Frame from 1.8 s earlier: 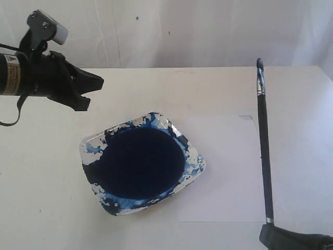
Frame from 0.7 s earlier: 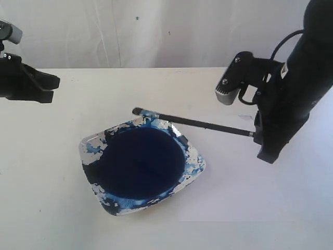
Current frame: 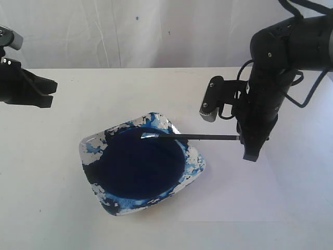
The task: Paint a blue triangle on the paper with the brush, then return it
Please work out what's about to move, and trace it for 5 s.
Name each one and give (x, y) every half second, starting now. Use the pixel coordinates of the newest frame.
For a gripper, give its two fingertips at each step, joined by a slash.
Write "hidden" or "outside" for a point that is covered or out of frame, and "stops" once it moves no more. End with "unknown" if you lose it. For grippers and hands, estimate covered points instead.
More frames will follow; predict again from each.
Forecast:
black paintbrush: (198, 137) (190, 130) (189, 140) (188, 144) stops
robot's left gripper: (55, 86)/(57, 86) (55, 88)/(57, 89) (55, 89)/(57, 90) (56, 89)/(57, 90) (63, 91)/(64, 92) (64, 91)/(65, 92) (66, 92)/(67, 93) stops
robot's right gripper: (246, 142)/(247, 137) (235, 139)/(236, 134) (231, 143)/(232, 137) (217, 122)/(229, 113) (229, 149)/(244, 160) (239, 151)/(244, 164) (223, 164)/(229, 178) (220, 144)/(226, 165) (219, 152)/(225, 173) (225, 145)/(231, 167) (216, 136)/(228, 158)

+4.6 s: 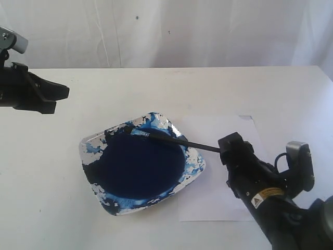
black paintbrush: (188, 144) (188, 144) (188, 143) (188, 142) (188, 151) (193, 151) (201, 134) (199, 130) (220, 104) (233, 101) (239, 104)
robot's right gripper: (222, 140)/(231, 162) (218, 139)/(230, 162) (218, 135)/(228, 158) (216, 134)/(226, 156) (223, 143)/(227, 152) (229, 130)/(231, 135) (239, 104)/(241, 108) (231, 95)/(234, 99) (252, 68)/(255, 72) (261, 56)/(266, 60) (263, 67)/(268, 70)

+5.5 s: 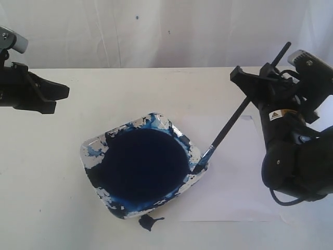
black paintbrush: (242, 108) (243, 100) (245, 92) (246, 91) (272, 73) (272, 84) (258, 105) (254, 113) (254, 112) (253, 112) (250, 120)
robot's right gripper: (266, 68)/(271, 70) (264, 66)/(269, 69) (267, 50)/(272, 53) (265, 52)/(271, 54) outside (291, 32)/(298, 34) (271, 60)/(277, 62) (268, 69)/(274, 71) (276, 60)/(282, 61) (266, 68)/(272, 71) (260, 72)/(266, 74)

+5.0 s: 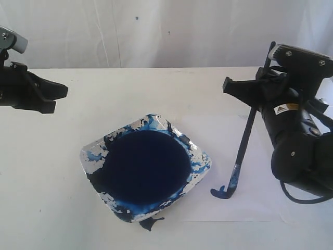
black paintbrush: (250, 120) (285, 109) (267, 109) (249, 108) (254, 116) (291, 116) (259, 112) (226, 109) (230, 95) (245, 70) (259, 46)
robot's right gripper: (260, 72)/(266, 74) (295, 63)/(302, 64) (302, 53)/(309, 55) (260, 61)/(266, 62) (262, 68)/(268, 69) (295, 67)/(302, 67) (272, 50)/(279, 51) (229, 60)/(234, 61) (242, 52)/(247, 53) (263, 19)/(269, 19) outside

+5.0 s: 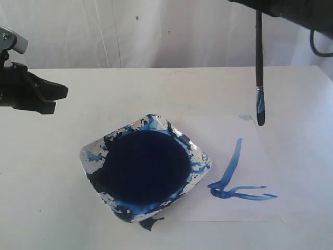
black paintbrush: (259, 46) (258, 90) (250, 124) (250, 122) (241, 112) (241, 93) (242, 74) (255, 59) (273, 73) (271, 98) (257, 113)
robot's right gripper: outside (237, 41)/(242, 40) (232, 79)/(237, 78) (237, 77)/(241, 77) (231, 69)/(235, 69) (227, 52)/(232, 52) (228, 36)/(232, 36) (243, 4)/(248, 4) (275, 11)/(281, 13) (282, 37)/(287, 39) (263, 74)/(266, 77)

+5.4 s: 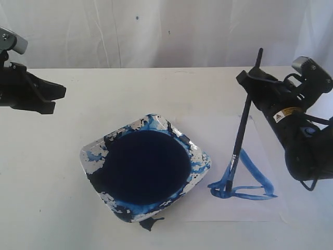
black paintbrush: (244, 120) (229, 119) (231, 119) (238, 121) (248, 123) (253, 122) (249, 119) (239, 115) (222, 110) (214, 100) (209, 88)
robot's right gripper: (253, 70)/(256, 72) (234, 70)/(238, 72) (234, 70)/(239, 72) (232, 73)/(236, 73) (242, 74)/(246, 74) (259, 76)/(265, 76) (255, 73)/(261, 73) (233, 68)/(237, 69) (217, 60)/(221, 60) (215, 49)/(219, 50) (219, 25)/(222, 28)

